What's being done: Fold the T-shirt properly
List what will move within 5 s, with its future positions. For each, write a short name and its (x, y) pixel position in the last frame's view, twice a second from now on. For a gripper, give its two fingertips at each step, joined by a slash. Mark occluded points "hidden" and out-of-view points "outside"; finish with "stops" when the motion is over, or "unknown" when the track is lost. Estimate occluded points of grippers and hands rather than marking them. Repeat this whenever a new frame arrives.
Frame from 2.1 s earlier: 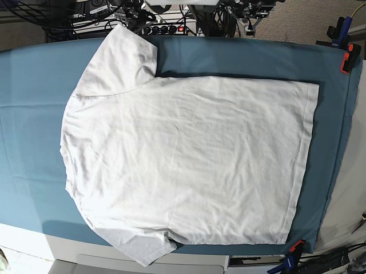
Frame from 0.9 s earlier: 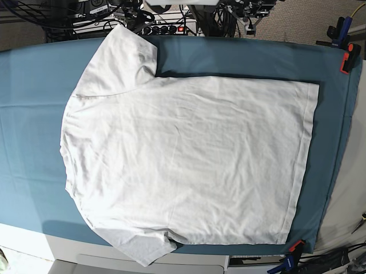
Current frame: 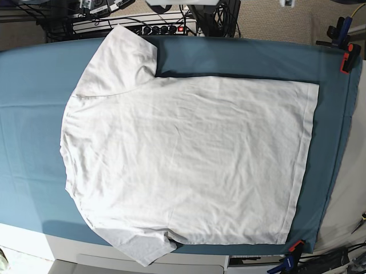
robot's left gripper: outside (285, 9)/(285, 9) (279, 32)/(278, 32) (282, 37)/(282, 37) (283, 40)/(282, 39) (288, 45)/(280, 40) (297, 61)/(289, 57) (317, 90)/(309, 90) (347, 92)/(343, 94) (319, 95)/(315, 96) (312, 93)/(308, 93)
robot's right gripper: outside (97, 9)/(97, 9) (65, 47)/(65, 47) (74, 53)/(74, 52) (77, 54)/(74, 49) (99, 65)/(96, 61) (133, 62)/(133, 62) stops

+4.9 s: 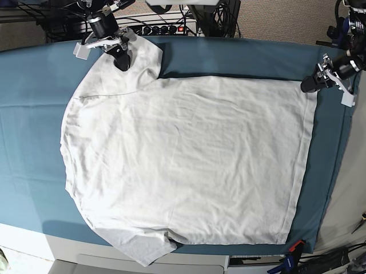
white T-shirt: (181, 153) (181, 153) (181, 153) (181, 148) (180, 144) (180, 138) (176, 126) (173, 115) (171, 111) (171, 121) (171, 134)
robot's left gripper: (310, 93)/(306, 94) (328, 99)/(323, 100) (320, 97)/(314, 98) (317, 95)/(312, 95) (314, 93)/(313, 93) (316, 80)/(315, 80) (318, 60)/(317, 60) (311, 46)/(310, 46) (310, 41)/(309, 41) (314, 74)/(313, 74) (290, 95)/(288, 95)
robot's right gripper: (134, 62)/(133, 62) (134, 62)/(133, 62) (134, 62)/(133, 62) (134, 62)/(133, 62) (135, 62)/(135, 62) (110, 32)/(110, 32) (102, 17)/(102, 17) (105, 7)/(105, 7) (90, 6)/(89, 6) (93, 65)/(93, 65) (101, 114)/(100, 114)

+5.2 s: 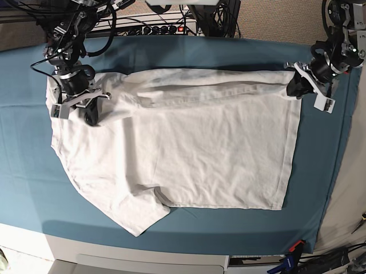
white T-shirt: (170, 140) (170, 140) (170, 140) (170, 140) (170, 140) (171, 140) (173, 135) (175, 125) (175, 119) stops
robot's left gripper: (292, 97)/(291, 97) (297, 106)/(295, 106) (314, 100)/(297, 95) (315, 86)/(299, 81) (325, 89)/(310, 88) (306, 85)/(295, 85) (299, 76)/(297, 76) (308, 63)/(307, 63) (307, 60)/(305, 60) (336, 72)/(324, 70) (340, 154)/(328, 150)
robot's right gripper: (98, 118)/(98, 118) (101, 113)/(101, 113) (55, 101)/(47, 95) (59, 81)/(55, 73) (71, 86)/(71, 85) (71, 86)/(71, 85) (76, 78)/(75, 77) (67, 56)/(66, 55) (65, 50)/(64, 49) (28, 60)/(22, 56) (20, 148)/(12, 146)

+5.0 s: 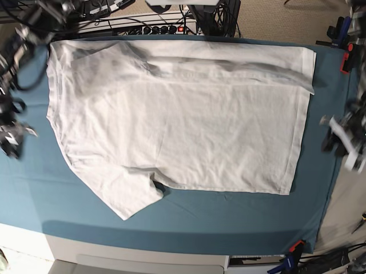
robot's left gripper: (340, 154)/(328, 150) (328, 210)/(320, 214) (303, 176)/(295, 180) (286, 184)/(284, 185) (287, 190)/(287, 190) (286, 190)/(285, 191) (286, 190)/(285, 191) (286, 190)/(285, 190) (286, 190)/(285, 190) (286, 190)/(285, 190) (291, 190)/(290, 190)
robot's right gripper: (20, 148)/(12, 146) (101, 184)/(94, 182) (131, 186)/(123, 188) (107, 186)/(98, 186) (57, 187)/(50, 183) (73, 173)/(69, 168) (79, 172)/(72, 168) (73, 175)/(68, 169) (72, 165)/(68, 160) (85, 166)/(83, 165) (85, 161)/(83, 161)

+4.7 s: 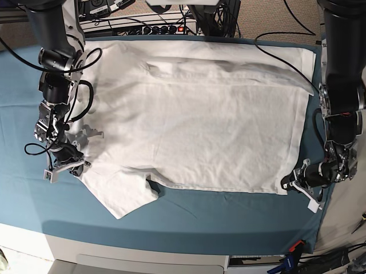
white T-shirt: (180, 118) (182, 117) (180, 110) (175, 100) (168, 94) (166, 93) (166, 93) (167, 93) (169, 91) (171, 90) (172, 88)
robot's left gripper: (285, 189)/(284, 190) (295, 188)/(295, 188) (306, 175)/(305, 175) (315, 138)/(315, 138) (319, 132)/(318, 132) (319, 132)/(319, 132) (318, 132)/(317, 132) (315, 135)/(313, 136) stops
robot's right gripper: (84, 167)/(82, 166) (86, 158)/(85, 158) (77, 137)/(75, 138) (78, 125)/(76, 126) (69, 114)/(68, 115) (69, 118)/(61, 117) (50, 155)/(43, 152) (87, 155)/(83, 152) (94, 155)/(94, 155) (124, 101)/(123, 102) (133, 59)/(133, 59)

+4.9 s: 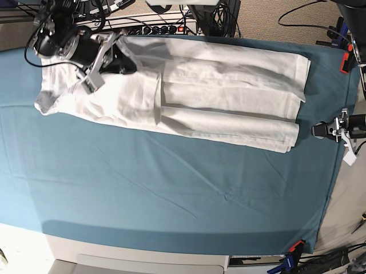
white T-shirt: (172, 88) (173, 88) (173, 88) (173, 88) (173, 88) (172, 88) (163, 86) (141, 83) (126, 80) (123, 81) (121, 83)
robot's left gripper: (315, 136)/(314, 137) (316, 136)/(314, 137) (337, 112)/(331, 115) (320, 102)/(313, 102) (294, 106)/(289, 106) (287, 105)/(286, 105) (243, 100)/(242, 98) (194, 94)/(193, 92) (135, 73)/(134, 71) (129, 91)/(129, 88) (117, 99)/(111, 87)
robot's right gripper: (134, 64)/(134, 65) (125, 65)/(115, 72) (84, 95)/(73, 93) (106, 98)/(95, 97) (108, 98)/(97, 98) (102, 96)/(91, 95) (56, 88)/(46, 84) (42, 88)/(32, 84) (43, 84)/(33, 79) (48, 81)/(39, 77) (48, 81)/(39, 77)

